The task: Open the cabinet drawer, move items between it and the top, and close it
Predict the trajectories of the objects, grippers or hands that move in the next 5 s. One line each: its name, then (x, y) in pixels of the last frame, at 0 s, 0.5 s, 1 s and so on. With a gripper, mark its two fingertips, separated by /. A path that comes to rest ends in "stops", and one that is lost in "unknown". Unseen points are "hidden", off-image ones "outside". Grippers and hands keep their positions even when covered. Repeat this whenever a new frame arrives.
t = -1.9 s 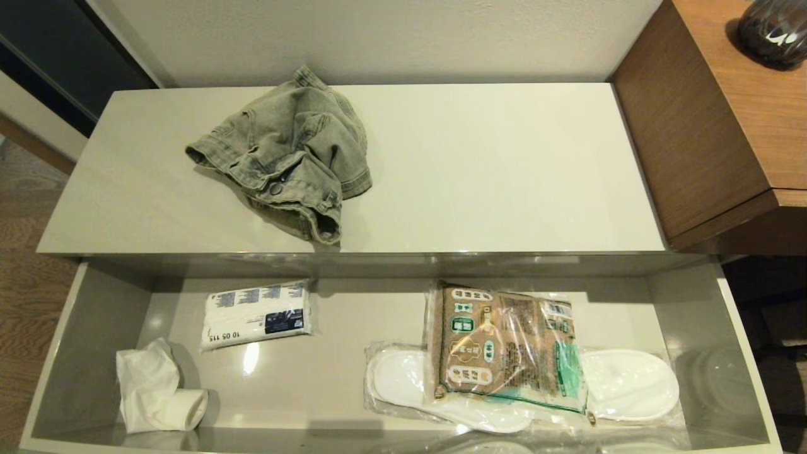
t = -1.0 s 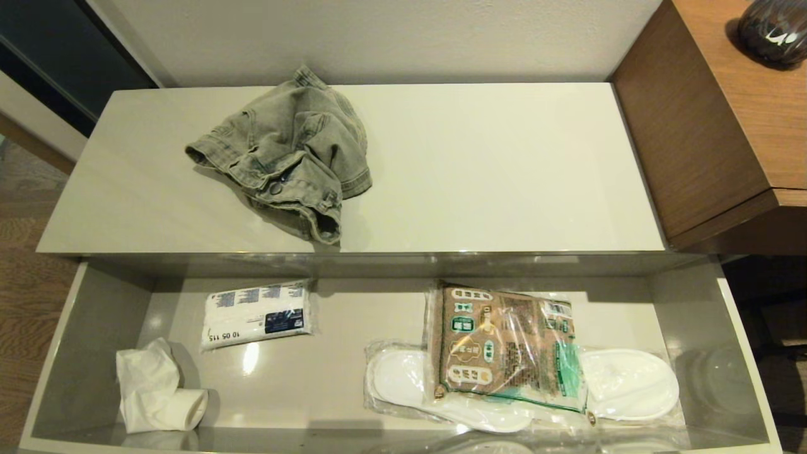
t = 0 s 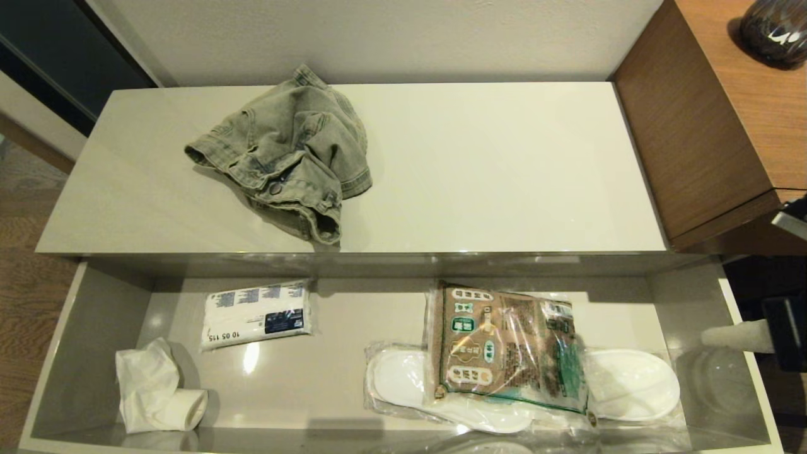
glossy cream cabinet drawer: (401, 359) (401, 359) (401, 359) (401, 359) (401, 359) (401, 359) (401, 359) (401, 353) (401, 306) (401, 286) (401, 279)
black robot gripper: (702, 337)/(773, 218) outside outside outside outside outside outside (619, 453)/(704, 443) (597, 330)/(701, 314) (620, 252)/(723, 234) (649, 234)/(749, 215)

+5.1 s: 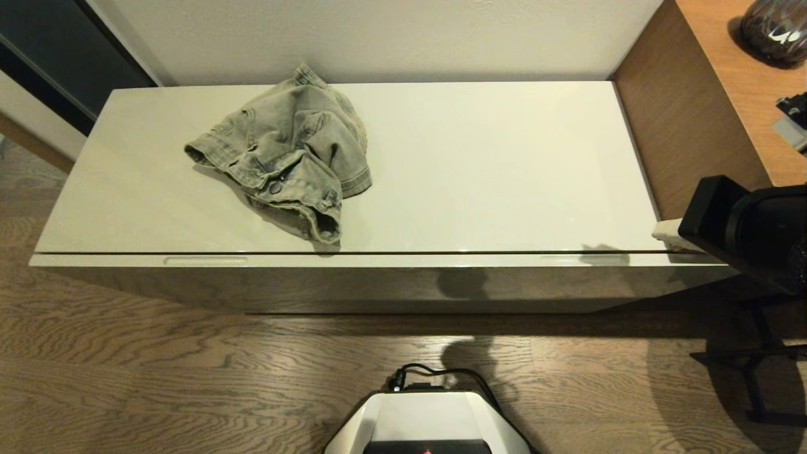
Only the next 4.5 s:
black robot gripper: (653, 233)/(753, 214) (749, 219)/(806, 199) outside outside outside outside outside outside outside outside

